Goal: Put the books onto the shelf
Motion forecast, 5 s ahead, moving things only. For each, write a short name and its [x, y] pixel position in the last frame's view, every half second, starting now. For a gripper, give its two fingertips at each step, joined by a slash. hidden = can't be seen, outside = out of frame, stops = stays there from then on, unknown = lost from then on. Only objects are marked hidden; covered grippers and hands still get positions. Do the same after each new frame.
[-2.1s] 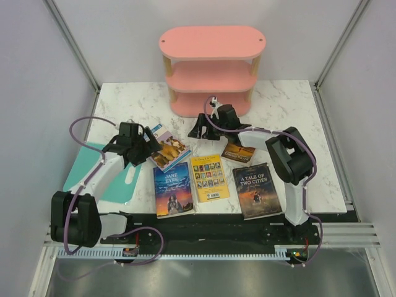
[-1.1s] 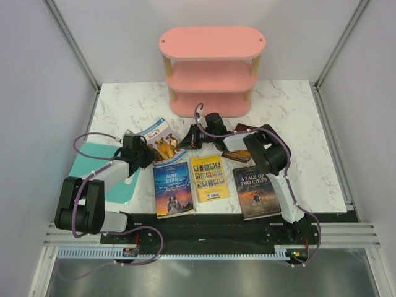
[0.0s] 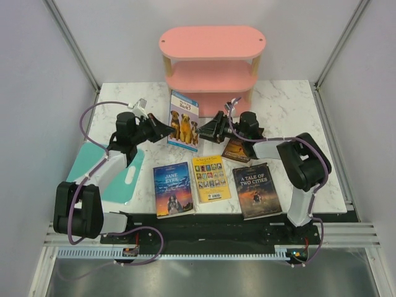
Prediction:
dog picture book: [184, 121] [188, 111] [193, 103] [196, 107] [196, 106] [194, 89] [211, 58] [223, 32] [229, 36] [235, 38] [239, 40]
robot's left gripper: [174, 129]/[174, 129] [177, 120]/[177, 120] [180, 113]/[180, 113] [181, 119]/[181, 119] [181, 122]/[182, 121] [166, 125]/[173, 121] [165, 132]/[173, 129] [165, 138]/[173, 134] stops
robot's right gripper: [196, 132]/[200, 136] [204, 126]/[211, 130] [206, 130]/[209, 136] [204, 128]/[204, 134] [202, 132]/[202, 132] [204, 110]/[204, 110] [223, 75]/[223, 75] [231, 51]/[231, 51] [237, 50]/[237, 50] [245, 45]/[245, 52] [250, 48]/[251, 56]

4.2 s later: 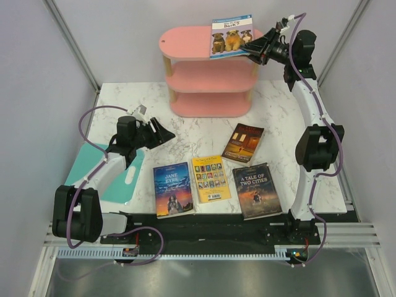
dog picture book: [232, 37] [239, 39] stops
brown Edward Tulane book: [243, 144] [243, 144] [243, 144] [243, 144] [243, 144] [243, 144] [242, 144] [241, 141] [239, 132] [235, 124] [230, 129]
robot's left gripper: [166, 139]/[174, 135] [167, 139]/[175, 135] [168, 141]/[175, 138] [168, 144]/[176, 141] [170, 146]/[181, 142] [199, 143]/[211, 140] [217, 143]/[228, 139] [225, 146]/[236, 143] [219, 144]/[231, 140] [221, 140]/[228, 135] [226, 136]/[226, 135]
robot's right gripper: [241, 47]/[241, 51] [249, 45]/[250, 53] [249, 55]/[251, 64] [249, 58]/[252, 68] [260, 90]/[272, 99] [253, 151]/[266, 162] [247, 146]/[256, 157] [248, 153]/[248, 154] [247, 136]/[247, 136] [244, 135]/[244, 135] [238, 142]/[241, 147]

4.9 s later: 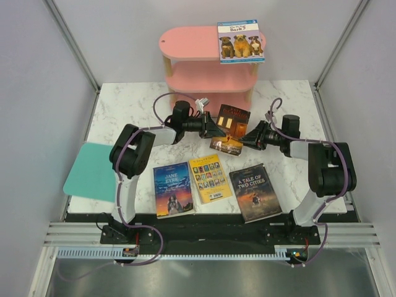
brown Edward Tulane book: [230, 129] [232, 126] [233, 123] [234, 118] [232, 101] [230, 55] [235, 24] [238, 29] [241, 34] stops
robot's left gripper: [225, 136]/[226, 135] [227, 131]/[228, 130] [229, 128]/[229, 127] [220, 130]/[227, 126] [204, 147]/[213, 144] [203, 152]/[212, 148] [201, 157]/[210, 154] stops
robot's right gripper: [239, 140]/[241, 143] [239, 142]/[240, 151] [235, 142]/[235, 145] [238, 133]/[238, 134] [240, 130]/[241, 130] [238, 83]/[239, 83] [244, 40]/[244, 41] [244, 45]/[244, 46] [249, 48]/[249, 50] [249, 49]/[248, 52] [251, 46]/[250, 56]

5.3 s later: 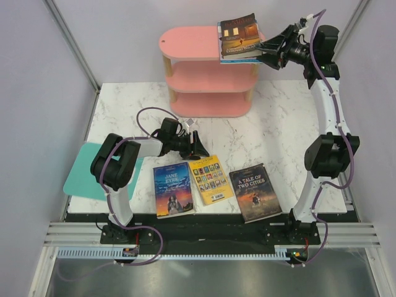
A Tale of Two Cities book: [256, 193] [256, 193] [256, 193] [253, 190] [250, 186] [248, 181] [243, 152] [238, 139] [233, 130] [233, 126] [235, 134]
robot's left gripper: [201, 158]/[209, 155] [203, 158]/[212, 156] [216, 174]/[226, 173] [230, 181]/[241, 179] [231, 178]/[242, 175] [229, 174]/[240, 171] [227, 154]/[238, 153] [233, 151]/[235, 150] [225, 140]/[227, 139] [229, 130]/[230, 129] [228, 141]/[229, 140]
robot's right gripper: [257, 47]/[258, 57] [265, 89]/[278, 99] [259, 174]/[275, 185] [255, 183]/[269, 193] [252, 173]/[260, 180] [253, 171]/[255, 172] [250, 139]/[251, 140] [250, 136]/[252, 138] [248, 145]/[256, 154] [247, 147]/[254, 156] [247, 146]/[250, 155]

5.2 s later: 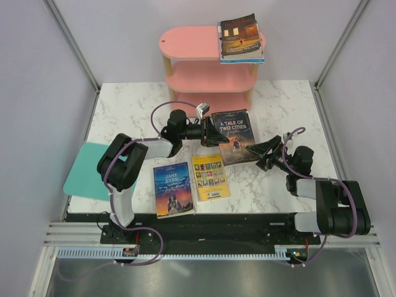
A Tale of Two Cities book: [236, 137] [237, 137] [238, 138] [238, 134] [237, 110] [236, 52] [239, 27] [240, 27] [241, 30] [242, 31] [243, 33]
robot's left gripper: [229, 142]/[229, 141] [228, 144]/[229, 143] [230, 144]/[231, 142] [225, 143]/[228, 139] [202, 137]/[210, 134] [199, 150]/[207, 146] [197, 157]/[205, 153] stops
robot's right gripper: [246, 147]/[248, 157] [248, 148]/[249, 151] [248, 153]/[249, 156] [248, 151]/[249, 152] [250, 126]/[251, 126] [253, 70]/[253, 70] [251, 33]/[252, 35] [249, 39]/[250, 42] [253, 35]/[253, 40] [253, 36]/[254, 42] [255, 41]/[257, 48]

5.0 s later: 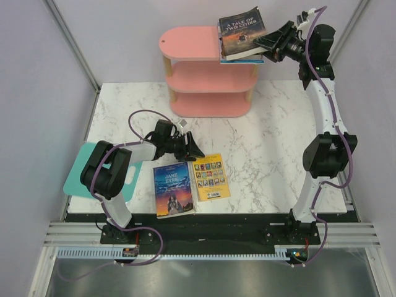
robot's left gripper: [196, 159]/[204, 156] [196, 160]/[204, 156] [196, 160]/[204, 157] [196, 160]/[204, 157] [196, 160]/[204, 157] [196, 160]/[203, 157] [196, 160]/[203, 157] [192, 161]/[200, 157] [180, 160]/[190, 157] [157, 185]/[169, 180] [158, 186]/[170, 180]
robot's right gripper: [255, 41]/[257, 48] [259, 44]/[262, 52] [264, 50]/[269, 57] [268, 50]/[271, 53] [266, 51]/[269, 54] [262, 50]/[264, 53] [265, 49]/[267, 53] [255, 96]/[265, 102] [219, 163]/[233, 167] [186, 180]/[197, 180] [181, 190]/[191, 192]

